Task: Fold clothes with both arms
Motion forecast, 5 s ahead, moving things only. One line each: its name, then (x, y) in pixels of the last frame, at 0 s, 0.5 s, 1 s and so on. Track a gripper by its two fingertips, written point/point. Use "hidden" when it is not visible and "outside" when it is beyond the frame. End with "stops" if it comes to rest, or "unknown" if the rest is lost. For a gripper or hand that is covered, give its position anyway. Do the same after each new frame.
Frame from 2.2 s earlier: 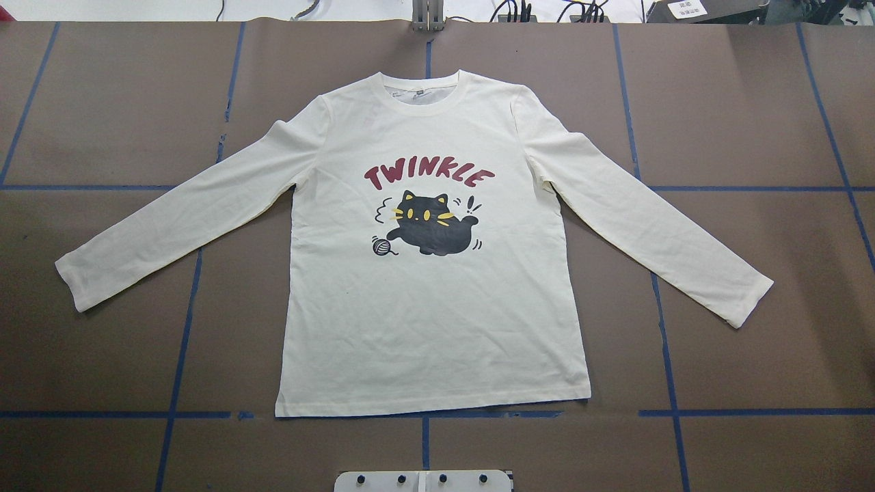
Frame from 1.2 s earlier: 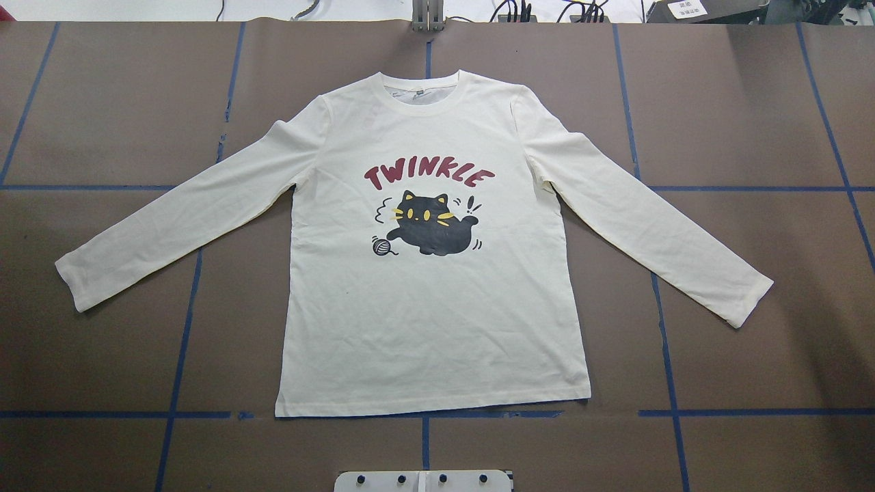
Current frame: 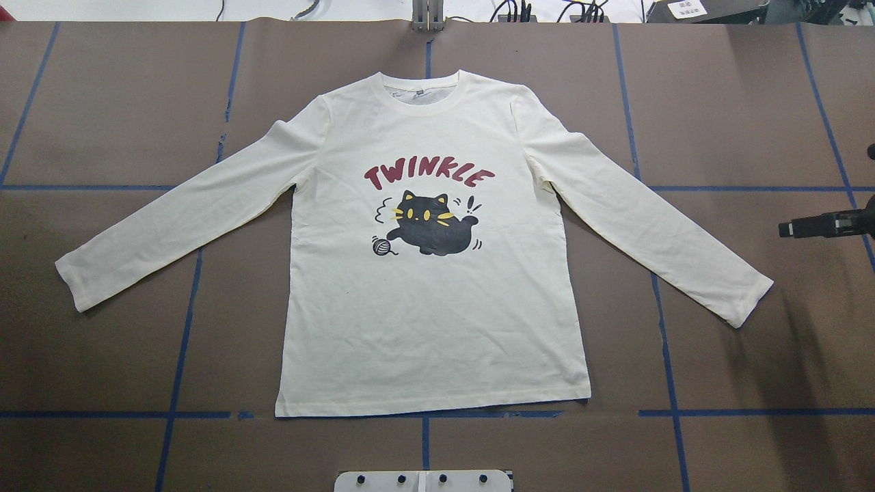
robot's right gripper: (784, 230)/(830, 225) (761, 276)/(795, 276) (756, 287)/(787, 287) (751, 284)/(778, 284) (752, 283)/(776, 283) (753, 282)/(776, 282) (754, 282)/(777, 282) (756, 282)/(772, 282) (754, 268)/(755, 268) (720, 192)/(721, 192) (632, 92)/(633, 92)

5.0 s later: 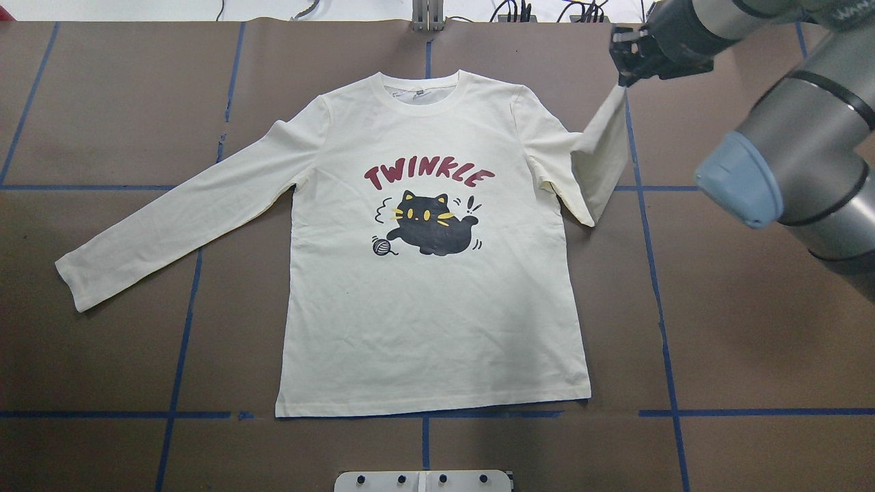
robot's left gripper: outside outside outside outside outside outside outside (20, 225)/(48, 262) (51, 263)/(75, 303) (68, 276)/(90, 316) (77, 280)/(94, 310)
robot's right gripper: (621, 82)/(622, 83) (493, 28)/(494, 28) (387, 84)/(388, 84) (331, 107)/(337, 109) (301, 92)/(351, 107) (374, 66)/(430, 76) (552, 63)/(608, 61) (686, 87)/(740, 78) (726, 106)/(780, 96) (733, 108)/(787, 98) (737, 108)/(791, 98)

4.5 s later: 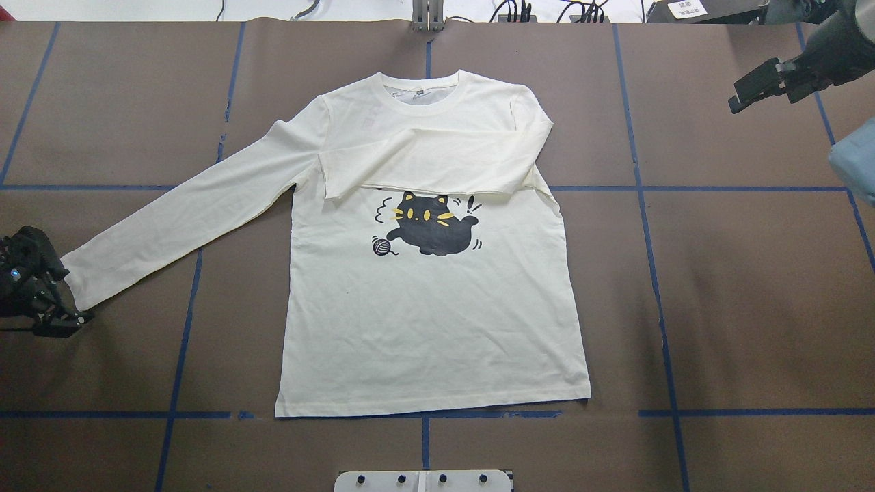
white long-sleeve cat shirt: (402, 243) (403, 243) (405, 243) (410, 241) (418, 242) (426, 245) stops
robot's left gripper: (68, 276)/(91, 316) (77, 280)/(94, 310) (91, 270)/(92, 271) (104, 170)/(105, 171) (197, 61)/(198, 62) (379, 54)/(380, 54) (465, 124)/(467, 124) (490, 142)/(519, 146) (461, 131)/(514, 140) (335, 79)/(382, 102) (181, 31)/(225, 64)
robot's right gripper: (733, 108)/(787, 98) (737, 108)/(791, 98) (737, 106)/(791, 96) (737, 105)/(792, 95) (738, 104)/(793, 94) (740, 102)/(796, 92) (743, 100)/(799, 91) (743, 97)/(799, 88) (721, 92)/(775, 82) (614, 99)/(665, 80) (509, 125)/(559, 102)

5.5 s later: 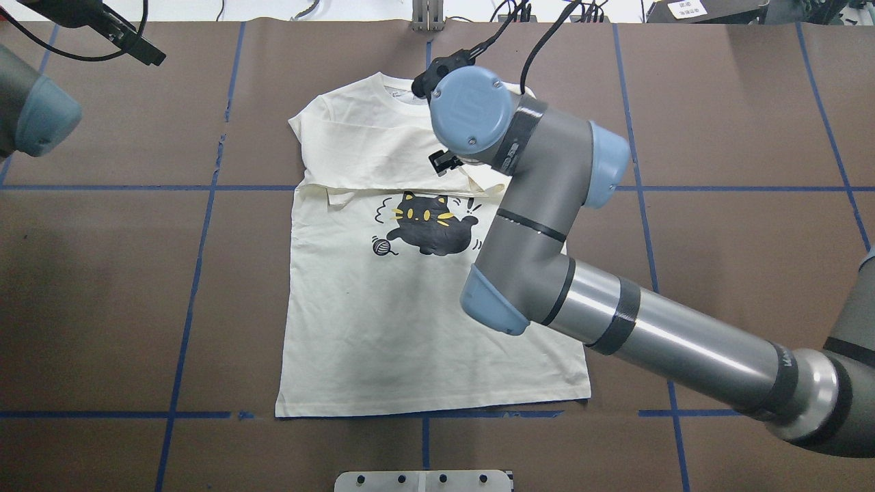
robot's left gripper: (121, 24)/(162, 60) (117, 26)/(158, 61) (117, 27)/(158, 62) (118, 27)/(159, 62) (118, 27)/(159, 62) (118, 29)/(160, 63) (119, 34)/(160, 67) (129, 74)/(177, 98) (194, 174)/(246, 182) (267, 297)/(319, 295) (275, 376)/(310, 369)
robot's right gripper: (458, 162)/(502, 135) (450, 174)/(485, 147) (466, 183)/(496, 155) (476, 188)/(503, 162) (491, 169)/(506, 154) (529, 145)/(533, 141) (532, 141)/(562, 117) (526, 143)/(574, 123) (555, 208)/(606, 205) (583, 299)/(633, 305) (586, 348)/(633, 359)

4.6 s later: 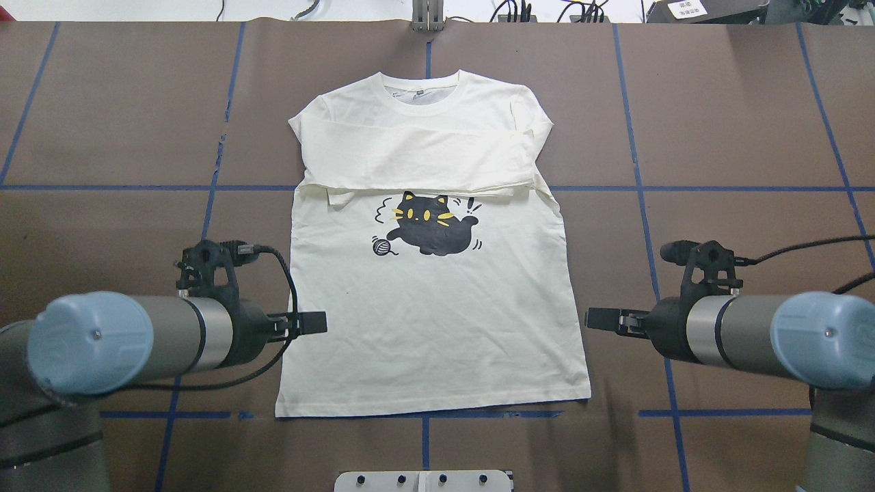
robot's left gripper: (271, 327)/(324, 322) (273, 388)/(306, 381) (271, 411)/(302, 405) (271, 414)/(299, 407) (272, 414)/(298, 407) (274, 414)/(298, 408) (274, 413)/(299, 408) (273, 413)/(298, 407) (276, 412)/(295, 407) (283, 410)/(290, 409) (286, 406)/(287, 406)
robot's right gripper: (587, 320)/(638, 328) (585, 351)/(632, 363) stops

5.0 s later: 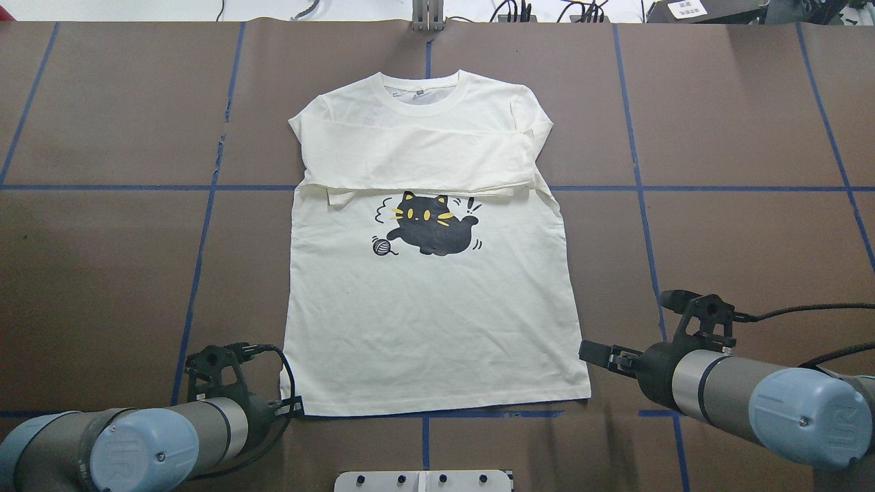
white long-sleeve cat shirt: (429, 247) (430, 247) (431, 247) (431, 247) (431, 247) (431, 247) (434, 253) (439, 287) (441, 306) (438, 270) (437, 244)
robot's left gripper: (286, 406)/(288, 405) (295, 396)/(297, 396) (300, 385)/(302, 385) (300, 381)/(301, 380) (300, 381)/(301, 381) (300, 381)/(302, 380) (301, 381)/(302, 381) (271, 409)/(273, 409) (229, 390)/(230, 389) (266, 239)/(267, 239) (293, 155)/(294, 155)
robot's right gripper: (583, 348)/(632, 361) (576, 359)/(619, 374) (558, 358)/(599, 374) (562, 366)/(597, 378) (564, 376)/(595, 386) (576, 384)/(583, 386) (591, 388)/(592, 389) (617, 409)/(619, 410) (636, 374)/(637, 375) (613, 272)/(615, 273) (560, 190)/(562, 191)

